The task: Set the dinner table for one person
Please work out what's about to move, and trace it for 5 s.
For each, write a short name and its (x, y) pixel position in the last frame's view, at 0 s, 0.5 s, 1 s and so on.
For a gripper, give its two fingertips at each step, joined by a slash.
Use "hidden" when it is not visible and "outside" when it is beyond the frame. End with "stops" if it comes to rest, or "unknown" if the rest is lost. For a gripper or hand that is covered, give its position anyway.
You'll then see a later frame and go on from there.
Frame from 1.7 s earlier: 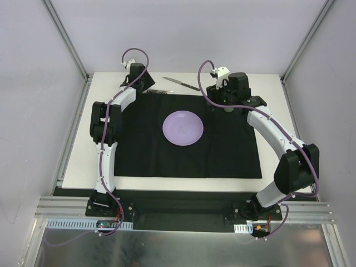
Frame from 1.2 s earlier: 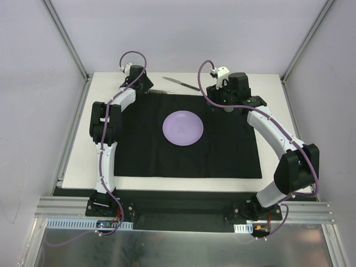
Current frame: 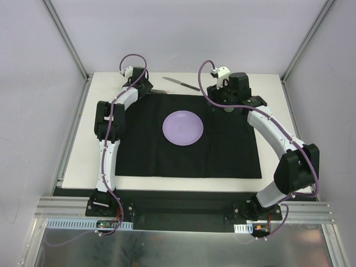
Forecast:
metal spoon: (151, 92) (151, 90) (146, 87) (146, 86) (146, 84) (139, 78) (133, 68) (127, 82) (132, 110) (138, 115) (166, 114)
robot's left gripper: (144, 92)/(150, 87) (145, 91)/(149, 86) (147, 89)/(148, 88) (149, 87)/(149, 87) (147, 84)/(147, 84) (136, 79)/(137, 78) (135, 66)/(135, 66) (127, 79)/(128, 79) (131, 109)/(131, 109) (137, 115)/(138, 114) (164, 115)/(165, 114)
robot's right gripper: (208, 102)/(217, 97) (209, 102)/(218, 97) (209, 102)/(218, 97) (210, 102)/(219, 98) (210, 104)/(219, 99) (208, 106)/(217, 102) (208, 106)/(216, 101) (207, 108)/(216, 103) (208, 110)/(217, 105) (209, 117)/(219, 112) (217, 118)/(234, 111)

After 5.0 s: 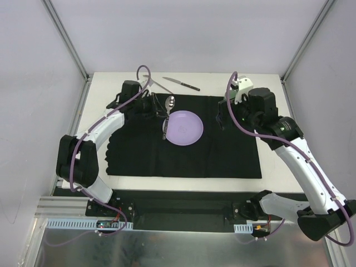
metal spoon: (168, 114) (188, 119) (188, 124) (182, 129) stops
robot's left gripper: (167, 114)/(168, 114) (187, 117)/(188, 116) (185, 123)/(186, 123) (181, 130)/(182, 129) (179, 132)/(185, 129) (173, 124)/(187, 116) (131, 105)/(145, 96) (126, 118)/(140, 109) (123, 118)/(136, 109) (120, 121)/(134, 111) (119, 123)/(132, 113)
robot's right gripper: (218, 117)/(235, 111) (222, 121)/(241, 115) (223, 124)/(242, 118) (223, 124)/(242, 118) (223, 125)/(242, 119) (219, 133)/(237, 127) (198, 151)/(213, 142) (179, 144)/(193, 134) (180, 142)/(191, 135) (184, 139)/(188, 136) (185, 138)/(185, 138)

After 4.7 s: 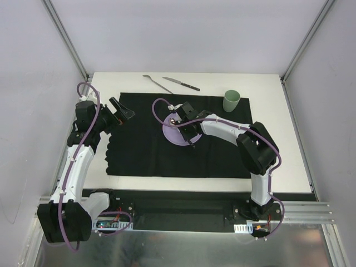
metal spoon: (181, 131) (181, 131) (181, 103) (199, 92) (194, 88) (193, 84) (194, 87) (195, 89) (200, 91) (201, 95) (204, 98)
robot's left gripper: (120, 122)/(133, 112) (119, 124)/(132, 114) (118, 123)/(131, 113) (116, 123)/(129, 113) (115, 124)/(128, 113) (113, 124)/(126, 114) stops
robot's right gripper: (185, 139)/(186, 138) (186, 138)/(186, 138) (187, 112)/(187, 112) (202, 100)/(202, 100) (195, 97)/(195, 97) (197, 91)/(197, 91) (197, 95)/(197, 95) (197, 98)/(197, 98) (201, 99)/(201, 99) (203, 102)/(203, 102) (205, 105)/(205, 105)

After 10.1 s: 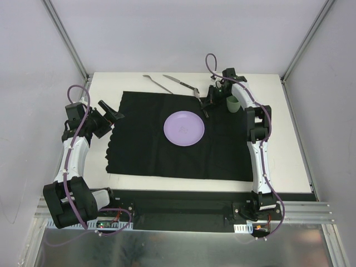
metal spoon: (200, 101) (201, 102) (200, 101) (217, 111) (220, 128) (220, 131) (218, 131) (216, 132) stops
robot's right gripper: (203, 109)/(203, 109) (204, 110)/(204, 110) (204, 109)/(204, 109) (218, 116)/(218, 116) (221, 139)/(221, 139) (221, 138)/(221, 138) (219, 138)/(219, 138) (217, 140)/(217, 140) (214, 139)/(214, 139) (211, 141)/(216, 140) (213, 136)/(219, 137)

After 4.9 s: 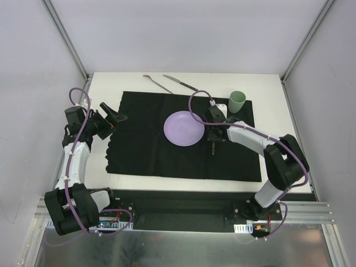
robot's left gripper: (115, 127)/(126, 116) (115, 127)/(126, 116) (116, 128)/(126, 117) (116, 128)/(126, 116) (116, 128)/(126, 117) (115, 126)/(125, 115) (115, 126)/(126, 115) (116, 126)/(126, 115) (117, 120)/(128, 110) (121, 115)/(132, 106) (147, 88)/(160, 82)
robot's right gripper: (212, 137)/(218, 138) (227, 138)/(227, 138) (228, 141)/(228, 141) (228, 138)/(228, 138) (229, 138)/(229, 138) (217, 117)/(219, 117) (190, 104)/(199, 100) (188, 97)/(200, 90) (191, 89)/(205, 82) (190, 89)/(203, 82) (199, 65)/(217, 59)

